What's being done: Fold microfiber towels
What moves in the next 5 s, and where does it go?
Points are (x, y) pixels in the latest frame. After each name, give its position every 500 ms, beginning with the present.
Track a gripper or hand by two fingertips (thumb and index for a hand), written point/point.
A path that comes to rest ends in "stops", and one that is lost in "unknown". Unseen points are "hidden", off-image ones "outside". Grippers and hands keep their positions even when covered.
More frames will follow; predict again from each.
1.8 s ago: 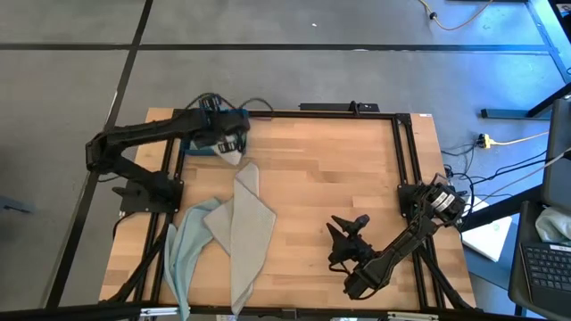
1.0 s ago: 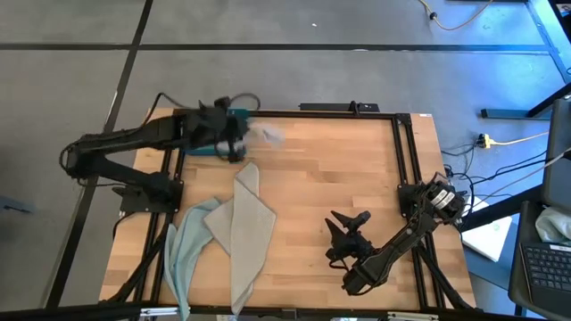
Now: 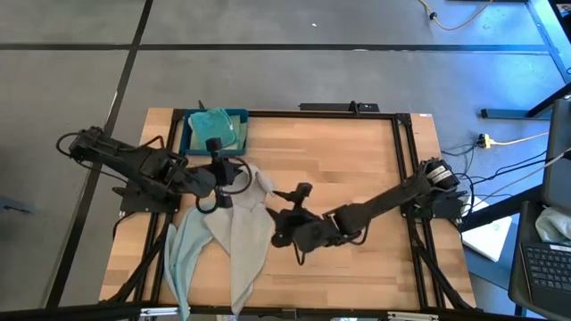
small light grey towel: (252, 183) (251, 182) (250, 181) (251, 181) (253, 182) (255, 183) (264, 189) (275, 196) (283, 200) (282, 192) (279, 188)
robot's left gripper: (246, 167)/(246, 167) (246, 170)/(246, 170) (245, 166)/(245, 166) (241, 161)/(241, 161) (240, 158)/(240, 158) (241, 167)/(241, 167) (274, 214)/(274, 214) (288, 203)/(288, 203) (290, 193)/(290, 193) (283, 179)/(283, 179) (275, 174)/(275, 174)
robot's right gripper: (267, 208)/(273, 192) (251, 189)/(262, 169) (245, 184)/(258, 163) (248, 175)/(260, 159) (254, 172)/(259, 164) (265, 180)/(265, 179) (299, 226)/(299, 225) (321, 206)/(321, 205) (322, 194)/(322, 192) (312, 177)/(312, 176) (305, 167)/(305, 166)

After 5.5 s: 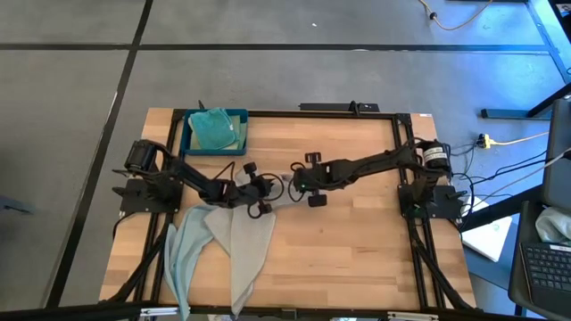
small light grey towel: (275, 191) (279, 196) (282, 201) (287, 208) (291, 215) (291, 218) stops
robot's left gripper: (276, 181)/(276, 181) (277, 191)/(277, 191) (276, 190)/(276, 193) (272, 188)/(273, 192) (278, 198)/(278, 203) (269, 185)/(270, 189) (272, 190)/(272, 194) (276, 224)/(275, 228) (284, 218)/(283, 222) (284, 210)/(283, 214) (283, 205)/(283, 209)
robot's right gripper: (307, 178)/(307, 177) (309, 189)/(308, 188) (310, 192)/(309, 190) (313, 203)/(312, 199) (308, 218)/(308, 213) (308, 238)/(307, 232) (295, 251)/(293, 245) (307, 243)/(306, 237) stops

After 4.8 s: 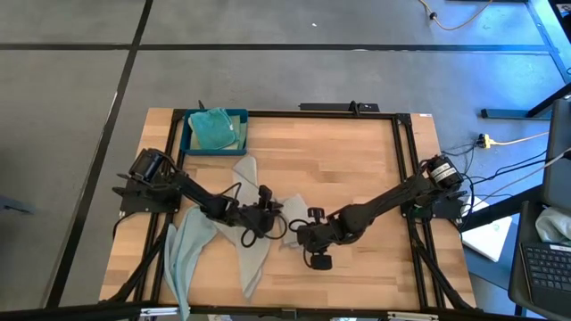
small light grey towel: (292, 221) (291, 220) (289, 216) (286, 213) (287, 212) (287, 212) (286, 212) (282, 213) (279, 213) (268, 200) (258, 183)
robot's left gripper: (283, 206)/(282, 210) (283, 207)/(283, 208) (278, 199)/(278, 199) (271, 197)/(271, 197) (272, 193)/(272, 196) (268, 195)/(269, 197) (270, 195)/(270, 197) (271, 194)/(271, 197) (272, 195)/(272, 197) (254, 179)/(255, 181) (242, 177)/(244, 180)
robot's right gripper: (306, 247)/(305, 240) (308, 246)/(308, 239) (309, 243)/(308, 237) (301, 237)/(301, 231) (300, 225)/(302, 219) (295, 215)/(305, 204) (293, 214)/(302, 209) (282, 218)/(290, 212) (282, 211)/(285, 208) (273, 199)/(274, 198) (257, 165)/(257, 163)

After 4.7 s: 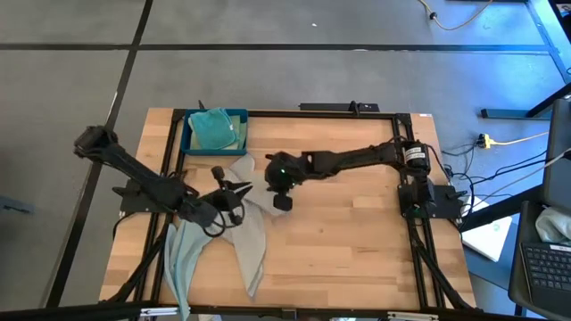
small light grey towel: (262, 192) (255, 178) (248, 164) (241, 150) (248, 164) (245, 167) (246, 167) (249, 166) (243, 159) (241, 160) (245, 159)
robot's left gripper: (252, 184)/(253, 186) (232, 169)/(233, 172) (230, 171)/(232, 174) (219, 141)/(226, 148) (241, 149)/(244, 158) (245, 159)/(246, 165) (250, 166)/(250, 172) (250, 161)/(251, 169) (241, 144)/(242, 153) (244, 139)/(244, 148) (251, 151)/(251, 159)
robot's right gripper: (268, 190)/(268, 189) (253, 150)/(253, 149) (238, 136)/(238, 135) (247, 148)/(246, 147) (250, 167)/(249, 166) (252, 169)/(251, 169) (255, 168)/(254, 168) (255, 160)/(254, 159) (251, 149)/(250, 148) (250, 151)/(249, 150) (254, 153)/(253, 152)

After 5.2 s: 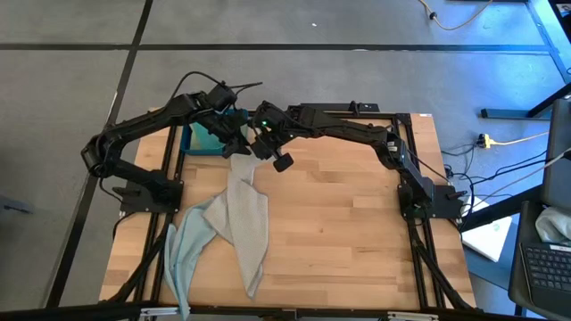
small light grey towel: (245, 159) (248, 153) (246, 151) (241, 149) (235, 141) (229, 138) (227, 137) (229, 140) (229, 136) (226, 138) (224, 137)
hand on the right: outside outside outside outside (252, 319)/(252, 315) (250, 319)/(249, 314) (252, 318)/(251, 311) (255, 315)/(254, 307) (262, 307)/(257, 298) (259, 310)/(254, 302) (257, 308)/(252, 299)
robot's left gripper: (251, 150)/(252, 157) (251, 149)/(252, 156) (246, 147)/(246, 149) (233, 141)/(233, 142) (224, 138)/(225, 139) (219, 134)/(219, 135) (210, 129)/(211, 131) (217, 137)/(217, 139) (213, 128)/(214, 130) (208, 129)/(208, 131) (203, 125)/(203, 127)
robot's right gripper: (255, 152)/(254, 151) (250, 143)/(250, 142) (252, 141)/(251, 139) (248, 141)/(247, 138) (242, 144)/(239, 130) (236, 139)/(234, 126) (238, 132)/(237, 130) (244, 138)/(243, 136) (244, 130)/(244, 128) (243, 137)/(243, 135) (244, 138)/(243, 134)

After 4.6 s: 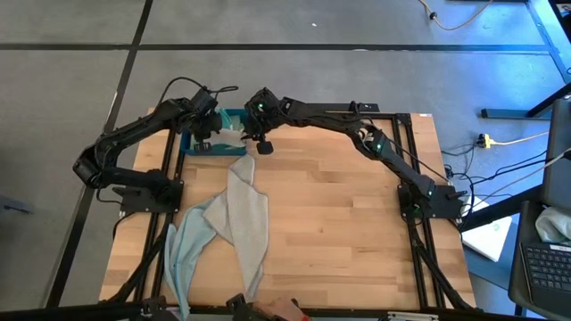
hand on the right: (258, 311)/(253, 303) (257, 307)/(252, 298) (255, 306)/(250, 297) (248, 309)/(242, 301) (241, 309)/(234, 301) outside outside outside outside outside outside
robot's left gripper: (205, 129)/(205, 131) (200, 125)/(201, 127) (199, 130)/(199, 132) (200, 139)/(200, 141) (201, 137)/(202, 139) (203, 134)/(204, 136) (203, 135)/(204, 137) (203, 137)/(204, 139) (197, 137)/(198, 139) (196, 131)/(197, 133) (199, 128)/(202, 135)
robot's right gripper: (243, 139)/(242, 136) (244, 138)/(243, 133) (240, 135)/(238, 125) (239, 143)/(236, 132) (217, 119)/(216, 106) (224, 139)/(228, 125) (226, 146)/(229, 133) (224, 165)/(225, 155) (222, 136)/(226, 128) (221, 133)/(225, 126) (220, 144)/(222, 136)

